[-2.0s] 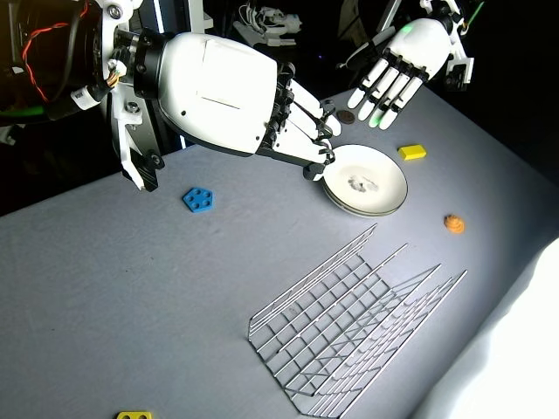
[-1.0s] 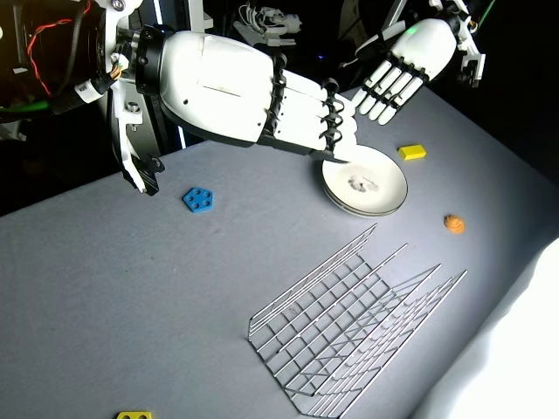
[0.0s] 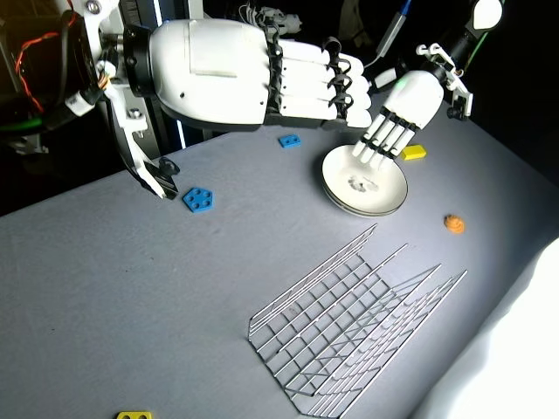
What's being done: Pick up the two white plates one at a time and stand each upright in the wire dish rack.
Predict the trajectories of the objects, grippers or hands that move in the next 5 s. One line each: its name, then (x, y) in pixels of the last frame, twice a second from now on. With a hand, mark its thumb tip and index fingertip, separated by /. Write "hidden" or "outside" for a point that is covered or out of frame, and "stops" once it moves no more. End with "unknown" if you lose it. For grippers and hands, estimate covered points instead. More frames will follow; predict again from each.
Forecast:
white plate: (365, 179) (365, 179) (365, 179) (364, 180) (356, 185) (350, 187) stops
left robot hand: (229, 105)/(366, 86) (236, 129)/(353, 93) (236, 148)/(349, 108) (238, 161)/(349, 123) (243, 170)/(354, 135) (253, 187)/(360, 152) (277, 207)/(370, 172) (299, 205)/(369, 175) (310, 200)/(365, 177) (321, 194)/(360, 179) (327, 185)/(352, 174)
right robot hand: (367, 89)/(355, 155) (360, 106)/(362, 163) (362, 109)/(366, 166) (360, 112)/(363, 168) (350, 120)/(353, 174) (341, 125)/(344, 180) (341, 126)/(344, 180) (341, 126)/(345, 180) (342, 125)/(346, 179) (342, 125)/(347, 179) (346, 117)/(355, 169)

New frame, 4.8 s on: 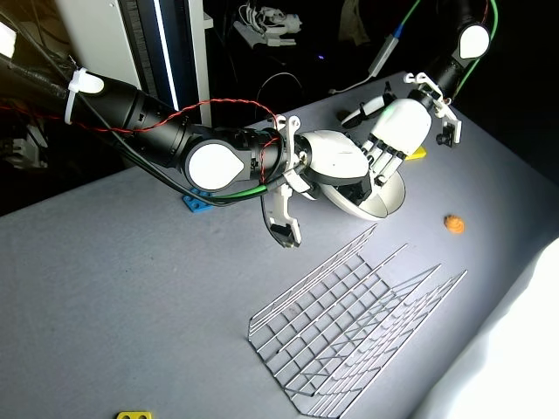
white plate: (349, 185) (348, 180) (348, 174) (348, 170) (348, 167) (354, 140) (373, 148) (386, 175) (387, 201) (383, 223) (377, 243)
left robot hand: (327, 189)/(352, 177) (328, 179)/(351, 168) (333, 166)/(357, 161) (333, 156)/(360, 152) (334, 146)/(363, 144) (339, 115)/(369, 113) (358, 120)/(391, 119) (370, 145)/(408, 147) (371, 170)/(414, 174) (370, 184)/(415, 193) (368, 196)/(414, 210)
right robot hand: (342, 124)/(348, 178) (352, 107)/(365, 155) (368, 77)/(381, 136) (375, 72)/(392, 130) (382, 67)/(404, 123) (388, 62)/(407, 123) (391, 60)/(409, 123) (389, 62)/(408, 123) (387, 64)/(407, 123) (384, 65)/(406, 124) (382, 66)/(405, 124)

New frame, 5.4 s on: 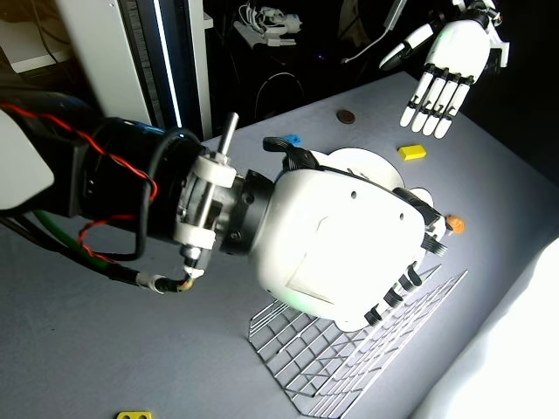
white plate: (372, 260) (362, 289) (354, 313) stops
white plate: (363, 182) (363, 182) (363, 182) (363, 182) (363, 182) (364, 182) (369, 181) (377, 181) stops
left robot hand: (367, 205)/(414, 223) (373, 247)/(405, 267) (378, 273)/(405, 293) (383, 230)/(437, 251) (388, 187)/(470, 209) (369, 169)/(469, 174) (324, 185)/(425, 157) (319, 189)/(410, 164) (336, 184)/(408, 166) (352, 181)/(412, 171) (357, 180)/(396, 174)
right robot hand: (381, 67)/(404, 125) (379, 68)/(401, 126) (376, 72)/(397, 129) (372, 85)/(388, 143) (368, 98)/(379, 156) (364, 111)/(375, 168) (361, 122)/(378, 175) stops

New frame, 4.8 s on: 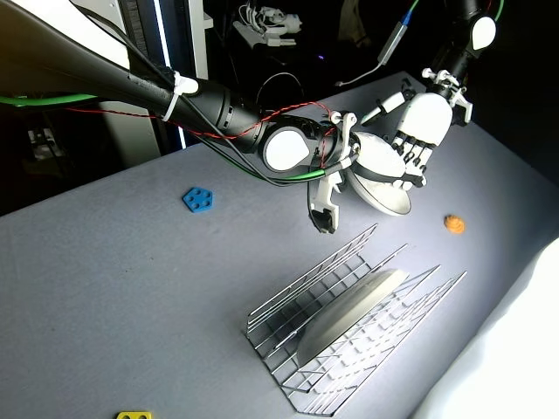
white plate: (377, 182) (379, 182) (381, 180) (382, 176) (382, 173) (385, 176) (387, 181) (384, 191) (384, 204) (376, 229) (372, 243)
left robot hand: (355, 181)/(406, 173) (360, 179)/(389, 173) (364, 174)/(389, 167) (367, 165)/(393, 163) (370, 156)/(397, 158) (374, 154)/(402, 158) (377, 155)/(407, 162) (376, 164)/(407, 173) (376, 177)/(407, 188) (367, 202)/(397, 213) (363, 217)/(392, 228)
right robot hand: (361, 124)/(381, 176) (360, 124)/(383, 176) (366, 118)/(393, 169) (380, 100)/(413, 152) (395, 83)/(434, 136) (398, 75)/(434, 132) (398, 72)/(430, 132) (394, 75)/(427, 133) stops

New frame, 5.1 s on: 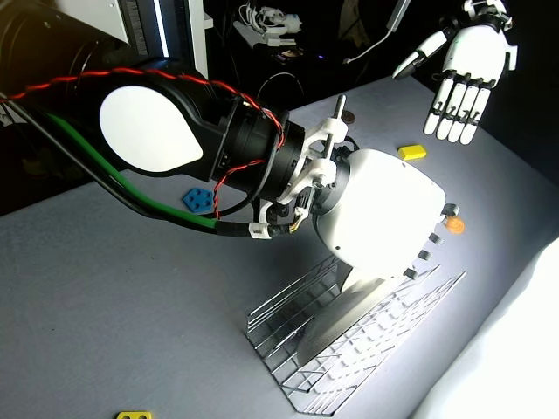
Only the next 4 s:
white plate: (352, 316) (353, 318) (358, 325) (360, 328) (361, 328) (359, 326) (352, 316) stops
white plate: (372, 244) (370, 247) (367, 251) (365, 253) (366, 251) stops
left robot hand: (362, 217)/(392, 229) (360, 221)/(389, 233) (355, 225)/(384, 237) (351, 227)/(380, 238) (348, 226)/(391, 238) (348, 222)/(413, 237) (348, 212)/(441, 230) (334, 183)/(444, 190) (301, 194)/(422, 182)
right robot hand: (395, 77)/(428, 133) (391, 77)/(423, 133) (390, 77)/(422, 133) (390, 77)/(422, 134) (390, 77)/(422, 134) (387, 78)/(417, 133) (370, 76)/(393, 128) (351, 70)/(373, 107) (349, 72)/(362, 113)

